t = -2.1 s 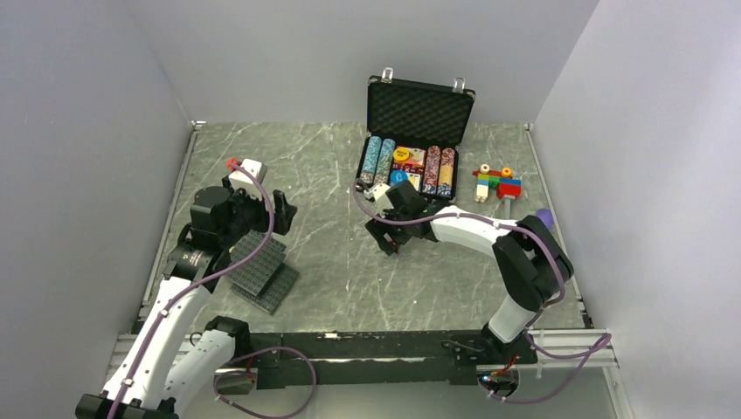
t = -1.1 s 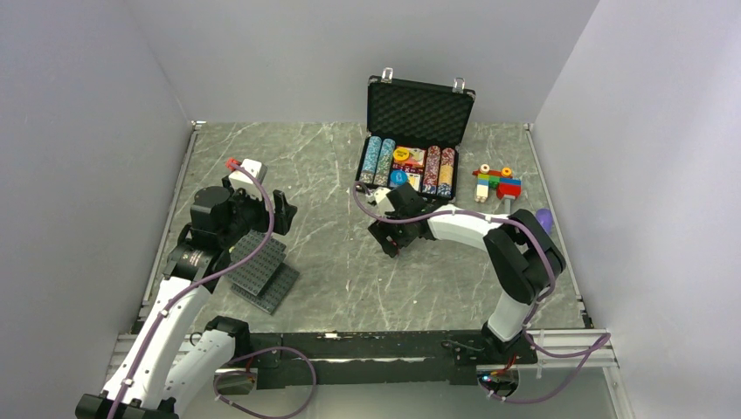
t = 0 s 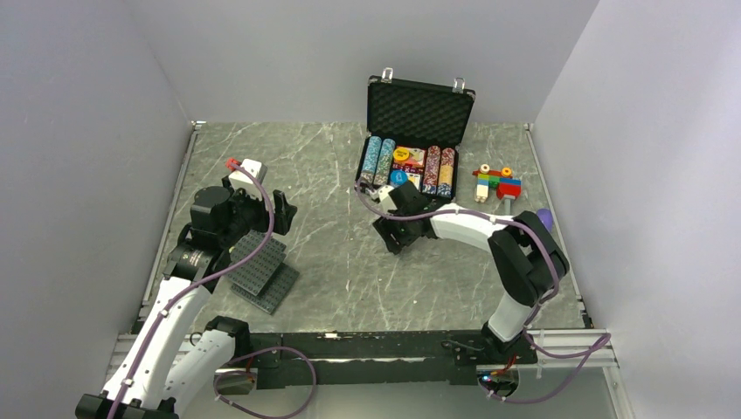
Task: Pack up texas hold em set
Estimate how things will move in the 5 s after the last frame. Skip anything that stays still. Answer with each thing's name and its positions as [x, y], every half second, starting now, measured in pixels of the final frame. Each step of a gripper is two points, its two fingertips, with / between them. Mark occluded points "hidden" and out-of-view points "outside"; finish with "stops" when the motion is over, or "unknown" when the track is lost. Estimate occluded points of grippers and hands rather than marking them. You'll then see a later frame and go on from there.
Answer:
red and black triangular button: [396, 243] hidden [409, 172] stops
robot's right gripper: [390, 247]/[405, 234] [402, 164]/[420, 156] [400, 171]/[418, 165] [404, 173]/[421, 167] [404, 176]/[421, 170] [402, 176]/[423, 168] [401, 154]/[424, 144] [401, 91]/[427, 81] [398, 90]/[424, 81] [401, 96]/[425, 85] [401, 103]/[425, 93]

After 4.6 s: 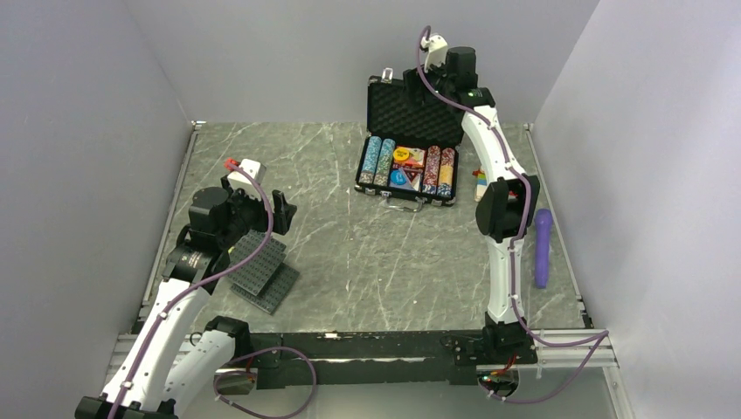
black poker case: [413, 141] [411, 147] [408, 167] stops
robot's right gripper: [400, 97]/[425, 86] [401, 109]/[424, 100] [401, 172]/[423, 170] [443, 186]/[459, 186] [445, 198]/[451, 199] [441, 195]/[445, 196] [439, 197]/[441, 197] [438, 202]/[441, 202] [441, 217]/[443, 217] [442, 202]/[447, 203] [436, 182]/[440, 182]

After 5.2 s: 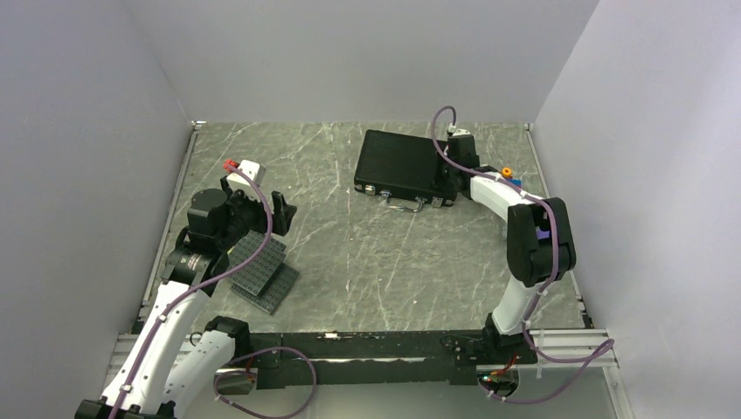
robot's left gripper: [262, 196]/[295, 206] [262, 196]/[295, 206] [262, 196]/[294, 206] [262, 196]/[294, 206] [262, 196]/[294, 206] [262, 196]/[294, 206] [261, 196]/[294, 206] [261, 196]/[294, 206] [261, 196]/[294, 206] [254, 195]/[288, 202] [238, 196]/[274, 198]
robot's right gripper: [433, 180]/[437, 181] [412, 172]/[420, 172] [372, 170]/[377, 169] [365, 185]/[368, 185] [363, 193]/[366, 192] [363, 196]/[366, 195] [358, 217]/[362, 215] [362, 167]/[366, 166] [369, 172]/[373, 171] [379, 176]/[394, 174] [461, 171]/[483, 175]

